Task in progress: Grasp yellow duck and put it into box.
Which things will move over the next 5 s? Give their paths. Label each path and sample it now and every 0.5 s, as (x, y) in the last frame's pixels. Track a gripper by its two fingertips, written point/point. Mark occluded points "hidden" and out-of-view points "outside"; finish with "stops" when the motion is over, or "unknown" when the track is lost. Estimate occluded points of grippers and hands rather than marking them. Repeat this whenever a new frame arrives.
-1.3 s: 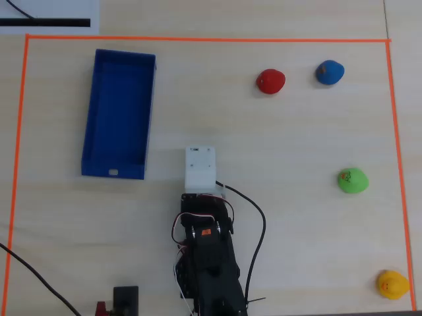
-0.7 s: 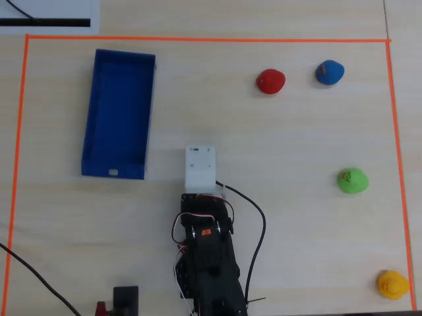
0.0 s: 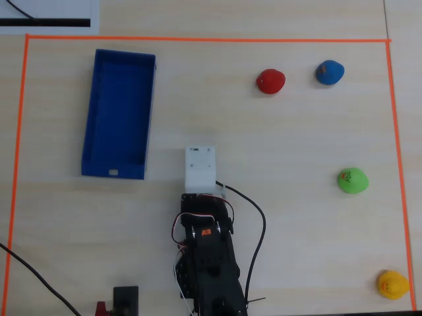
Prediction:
gripper: (199, 195)/(199, 195) (199, 195)/(199, 195) (199, 195)/(199, 195) (198, 195)/(198, 195) (203, 149)/(203, 149) (255, 105)/(255, 105) (324, 122)/(324, 122) (372, 196)/(372, 196) (389, 261)/(389, 261) (376, 304)/(376, 304) (378, 305)/(378, 288)

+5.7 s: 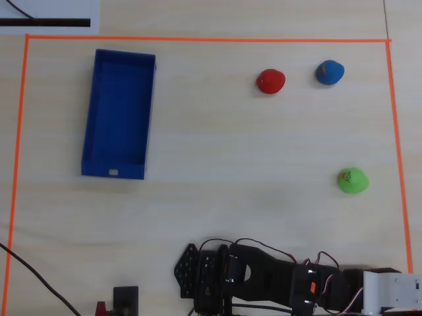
yellow rubber duck: hidden hidden (394, 236) (378, 178) (258, 128) (167, 127) (126, 118) (115, 116) (124, 119) (133, 121) (136, 122)
gripper: (408, 306)/(408, 284) (416, 299)/(414, 282) outside (402, 184)/(402, 181) (266, 113)/(265, 111) (159, 115)/(157, 113) (115, 98)/(112, 97) (138, 91)/(133, 90) (148, 56)/(130, 55) (209, 139)/(209, 139) (200, 196)/(200, 196)

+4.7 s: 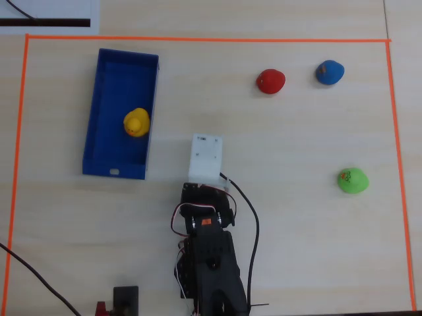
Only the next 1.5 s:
gripper: (201, 184)/(201, 184) (200, 197)/(200, 197) (202, 195)/(196, 195) (202, 195)/(196, 195)

